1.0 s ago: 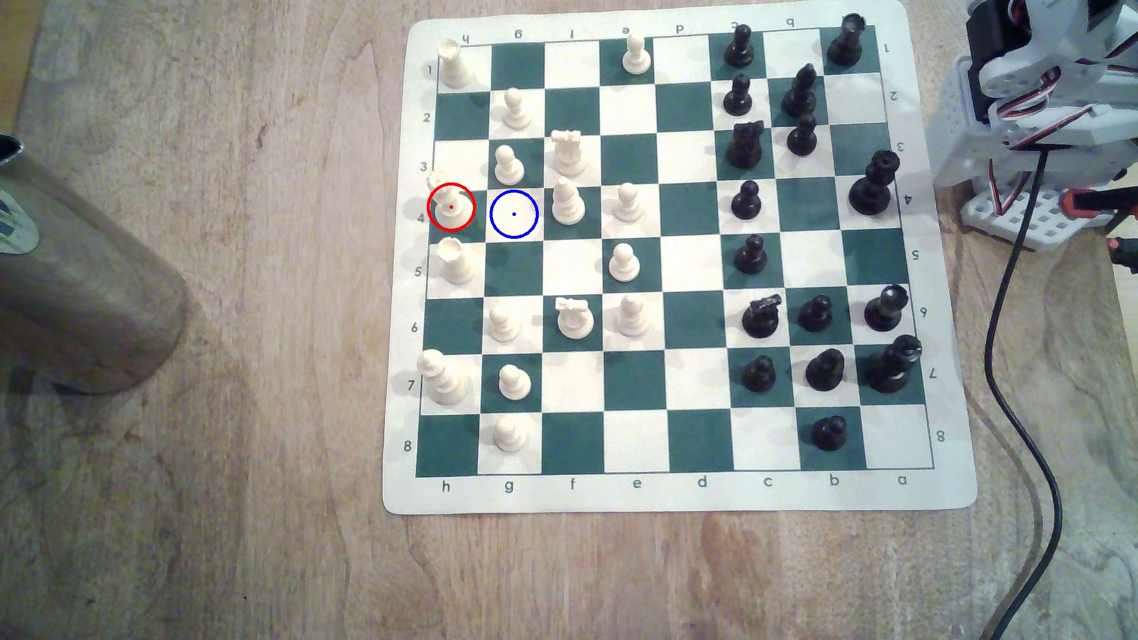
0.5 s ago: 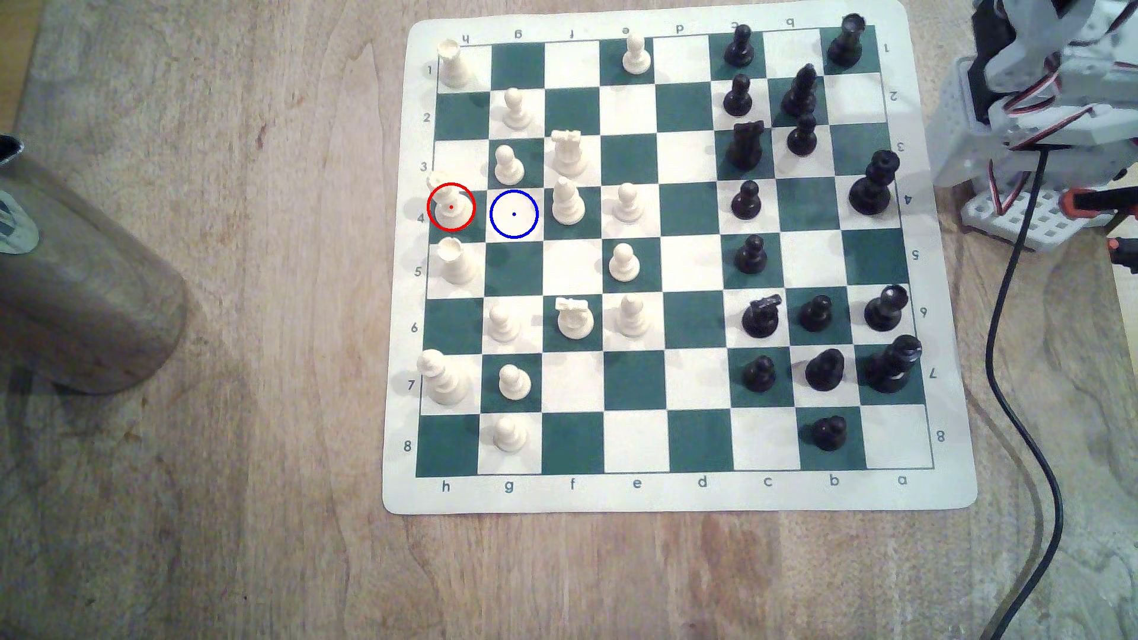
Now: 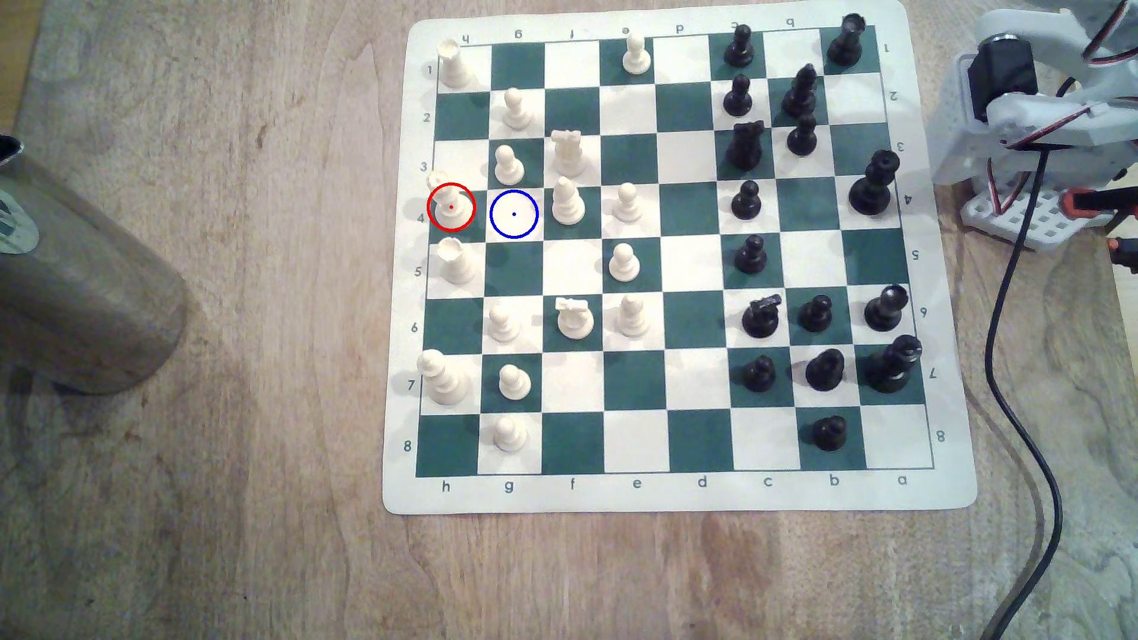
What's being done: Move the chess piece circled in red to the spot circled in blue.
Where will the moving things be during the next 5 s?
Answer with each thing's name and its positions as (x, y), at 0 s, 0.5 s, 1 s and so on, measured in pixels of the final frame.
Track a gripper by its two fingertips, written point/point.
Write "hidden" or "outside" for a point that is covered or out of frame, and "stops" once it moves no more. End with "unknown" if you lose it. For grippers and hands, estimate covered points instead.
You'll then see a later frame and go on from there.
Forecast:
gripper: outside outside (541, 29)/(542, 38) (474, 107)/(474, 133) (446, 124)/(440, 153) (432, 148)/(425, 176) (444, 167)/(437, 194) (434, 170)/(429, 198) (436, 172)/(430, 195) (440, 172)/(438, 183) (430, 166)/(428, 176)

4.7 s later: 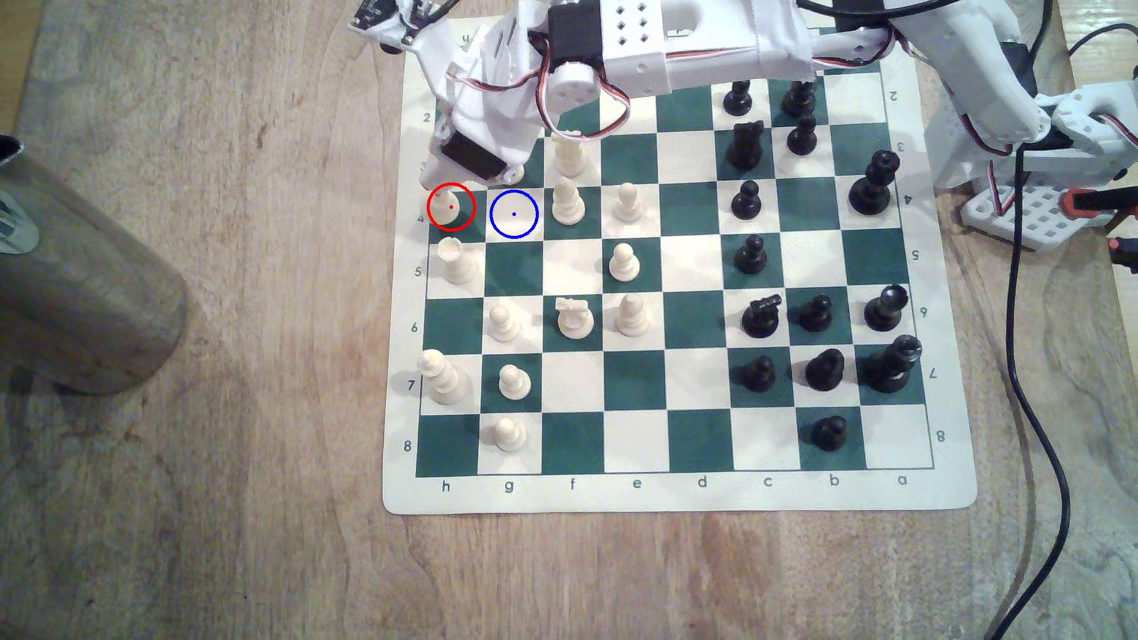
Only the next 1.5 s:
white chess king: (439, 190) (465, 192) (491, 194) (507, 196)
gripper: (428, 165)/(426, 176) (455, 172)/(454, 183) (492, 164)/(491, 175) (490, 168)/(489, 179)

